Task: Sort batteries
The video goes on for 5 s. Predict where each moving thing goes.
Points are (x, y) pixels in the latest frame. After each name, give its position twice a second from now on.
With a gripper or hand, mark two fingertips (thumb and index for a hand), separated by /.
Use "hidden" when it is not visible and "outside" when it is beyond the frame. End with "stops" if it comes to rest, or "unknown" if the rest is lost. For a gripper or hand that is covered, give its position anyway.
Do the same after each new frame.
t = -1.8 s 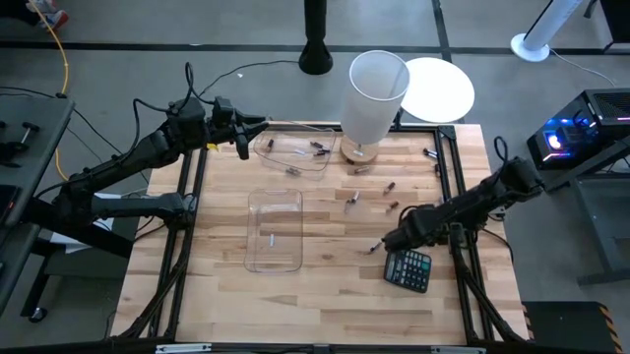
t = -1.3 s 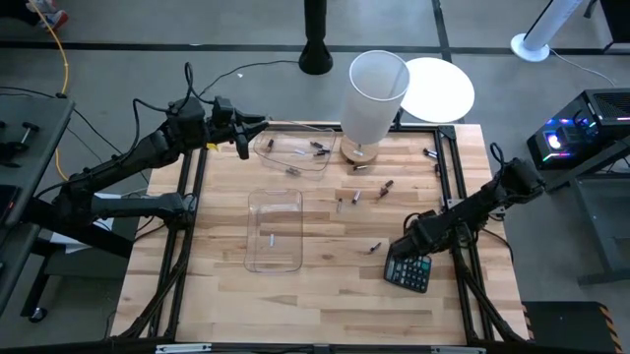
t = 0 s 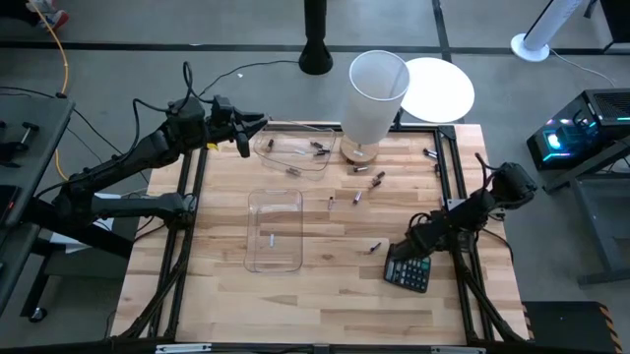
robot's right gripper: (449, 242)/(449, 242) (452, 243)/(452, 243) (450, 241)/(450, 241) (447, 245)/(447, 245) (444, 244)/(444, 244) (430, 219)/(430, 219) (421, 205)/(421, 205) (427, 219)/(427, 219) (437, 212)/(437, 212) (438, 214)/(438, 214) (443, 205)/(443, 205)

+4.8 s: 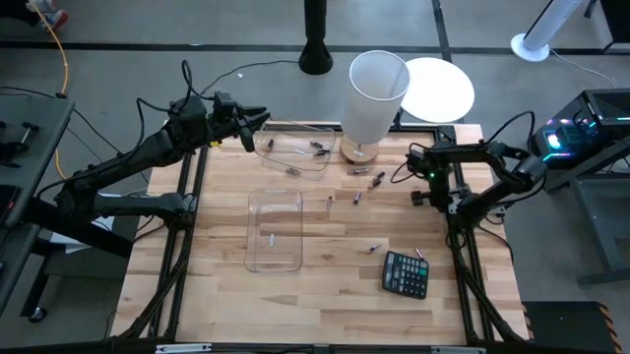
black and silver battery: hidden hidden hidden (432, 174) (421, 168) (410, 162) (402, 157) stops
robot's right gripper: (444, 210)/(444, 210) (433, 182)/(433, 182) (438, 164)/(438, 164) (441, 168)/(441, 168) (430, 171)/(430, 171) (441, 157)/(441, 157) (436, 152)/(436, 152) (428, 162)/(428, 162) (424, 136)/(424, 136) (431, 154)/(431, 154) (426, 161)/(426, 161)

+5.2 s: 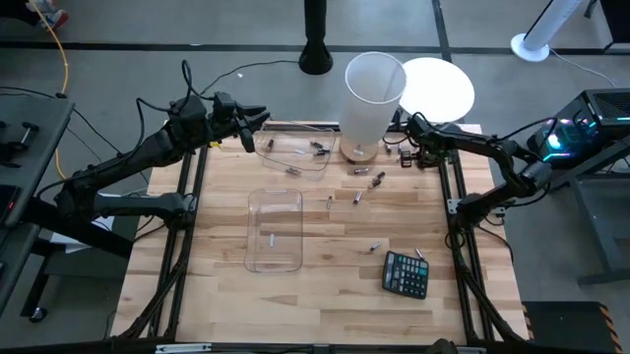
black and silver battery: (401, 156) hidden hidden hidden (387, 191) (373, 194) (361, 197) stops
robot's right gripper: (424, 165)/(424, 165) (415, 164)/(425, 163) (419, 167)/(429, 164) (424, 172)/(425, 171) (405, 187)/(405, 187) (384, 189)/(384, 189) (395, 161)/(401, 161) (396, 157)/(405, 161) (407, 163)/(408, 163) (413, 166)/(413, 166) (343, 164)/(343, 164)

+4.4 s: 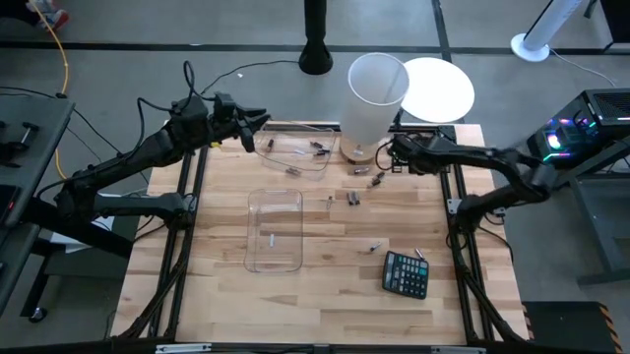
thin silver battery: hidden hidden hidden hidden hidden (282, 238) (284, 237) (287, 236) (293, 233) stops
robot's left gripper: (266, 112)/(269, 116) (264, 116)/(267, 120) (263, 119)/(267, 123) (262, 123)/(266, 127) (263, 124)/(267, 128) (275, 121)/(279, 124) (294, 139)/(297, 142) (288, 131)/(290, 135) (271, 115)/(273, 119) stops
robot's right gripper: (417, 166)/(418, 166) (351, 167)/(351, 167) (309, 155)/(309, 155) (291, 206)/(291, 206) (295, 214)/(297, 207) (352, 168)/(358, 160) (412, 176)/(422, 177) (425, 156)/(430, 161) (418, 146)/(422, 149) (415, 126)/(419, 128) (417, 138)/(421, 139)

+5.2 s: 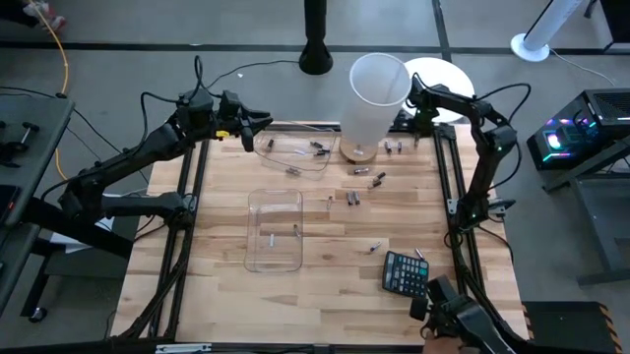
black and copper battery: (416, 141) (415, 141) hidden hidden hidden hidden hidden (294, 158) stops
robot's left gripper: (269, 116)/(272, 120) (267, 113)/(270, 117) (266, 110)/(269, 114) (264, 108)/(267, 112) (263, 107)/(267, 111) (263, 107)/(266, 111) (258, 101)/(261, 105) (254, 97)/(258, 101) stops
robot's right gripper: (415, 137)/(419, 138) (415, 141)/(420, 142) (415, 132)/(416, 132) (415, 47)/(416, 47) (346, 42)/(346, 42) (287, 87)/(288, 85) (290, 114)/(291, 113) (289, 118)/(295, 111) (332, 54)/(343, 46) (432, 70)/(445, 72) (425, 75)/(436, 78)

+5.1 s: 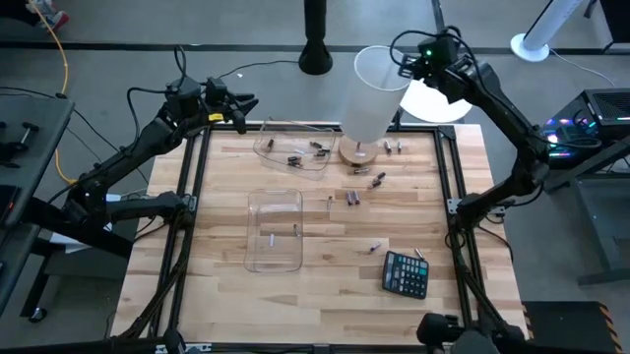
human hand: outside outside outside outside outside (461, 322)/(475, 319) (450, 324)/(465, 319) (432, 343)/(445, 338) outside outside outside
robot's right gripper: (417, 71)/(428, 74) (398, 53)/(408, 55) (432, 37)/(442, 41) (451, 75)/(463, 79) (453, 71)/(463, 76) (445, 67)/(454, 73) (428, 105)/(437, 107) (411, 140)/(421, 140) (395, 145)/(404, 146) (396, 150)/(405, 151) (413, 147)/(413, 147)

